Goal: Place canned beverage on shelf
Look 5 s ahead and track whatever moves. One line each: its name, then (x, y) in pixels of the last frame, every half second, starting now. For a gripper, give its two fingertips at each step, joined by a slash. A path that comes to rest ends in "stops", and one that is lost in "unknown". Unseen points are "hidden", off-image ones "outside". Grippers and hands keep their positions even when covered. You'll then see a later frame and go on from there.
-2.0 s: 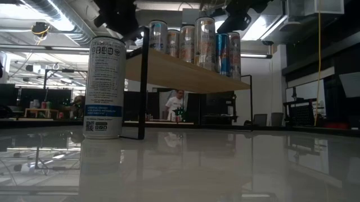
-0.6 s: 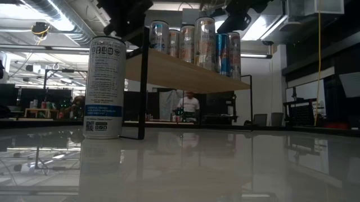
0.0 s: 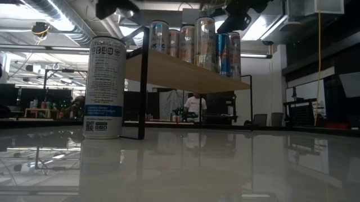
robot's left gripper: (142, 16)/(144, 7) outside outside outside outside outside outside outside outside outside outside

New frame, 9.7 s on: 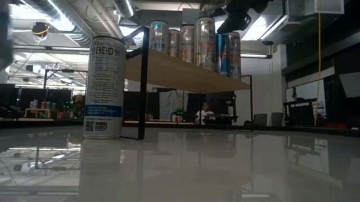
white and blue Celsius can: (2, 28) (62, 14) (123, 0) (137, 5) (130, 11) (125, 18) (130, 23) (132, 26) (134, 26) (137, 27) (139, 27)
robot's left gripper: outside outside outside outside outside (110, 0)/outside (119, 13)/(142, 9) (120, 15)/(145, 10) (121, 16)/(146, 8) (122, 19)/(146, 11) (126, 19)/(149, 10)

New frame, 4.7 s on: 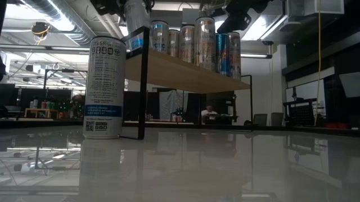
white and blue Celsius can: (138, 27) (139, 27) (140, 27) (141, 28) (143, 34) (147, 50) (146, 52) (145, 52) (141, 52) (137, 52) (133, 52)
robot's left gripper: (126, 20)/(149, 11) (126, 19)/(149, 10) (126, 21)/(149, 12) (128, 22)/(151, 13) (129, 25)/(152, 15) (129, 27)/(155, 15) (127, 24)/(153, 12) (116, 24)/(145, 19) (108, 25)/(139, 25) (107, 32)/(137, 33) (98, 46)/(128, 50)

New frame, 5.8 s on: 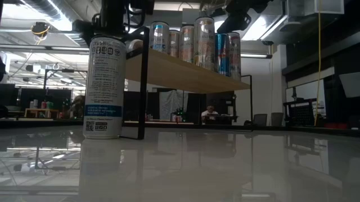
white and blue Celsius can: (133, 50) (133, 50) (133, 50) (133, 50) (133, 50) (133, 50) (133, 50) (131, 50) (130, 48) (130, 45) (131, 40)
robot's left gripper: (97, 64)/(126, 67) (97, 65)/(127, 67) (97, 65)/(127, 67) (97, 65)/(127, 67) (98, 64)/(127, 66) (102, 64)/(124, 66) (103, 64)/(123, 66) (105, 57)/(124, 56) (110, 51)/(129, 48) (114, 46)/(132, 41) (117, 39)/(135, 33)

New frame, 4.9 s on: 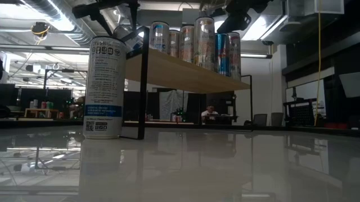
white and blue Celsius can: (130, 41) (135, 38) (140, 35) (143, 33) (146, 31) (149, 29) (150, 27) (151, 25) stops
robot's left gripper: (117, 40)/(134, 34) (120, 36)/(138, 30) (127, 33)/(145, 26) (131, 26)/(148, 18) (135, 24)/(152, 16) (141, 21)/(157, 14) (147, 13)/(160, 5) (148, 11)/(161, 2) (146, 6)/outside outside outside

